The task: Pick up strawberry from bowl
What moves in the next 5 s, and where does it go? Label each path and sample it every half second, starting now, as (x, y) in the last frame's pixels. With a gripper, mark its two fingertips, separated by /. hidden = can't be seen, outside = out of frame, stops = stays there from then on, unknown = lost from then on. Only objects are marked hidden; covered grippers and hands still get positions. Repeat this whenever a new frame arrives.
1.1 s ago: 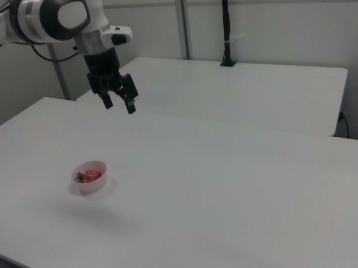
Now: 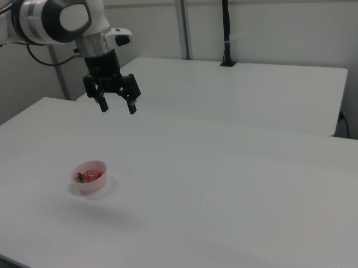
red strawberry: (89, 176) (89, 176) (89, 176) (89, 176) (90, 175) (91, 169) (93, 163) (108, 162) (139, 166) (155, 169) (156, 172)
gripper: (133, 112)/(107, 111) (114, 131)/(92, 128) (97, 159)/(78, 155) (95, 172)/(82, 165) (98, 178)/(85, 171) (99, 180)/(88, 172) (99, 176)/(93, 172) (100, 159)/(93, 156) (139, 152)/(130, 149) (162, 170)/(151, 168) (168, 160)/(147, 157)

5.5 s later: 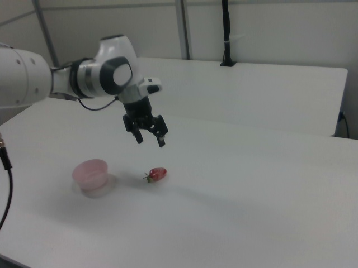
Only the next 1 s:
gripper: (162, 145)/(142, 142) (139, 122)/(120, 118) (129, 109)/(110, 105)

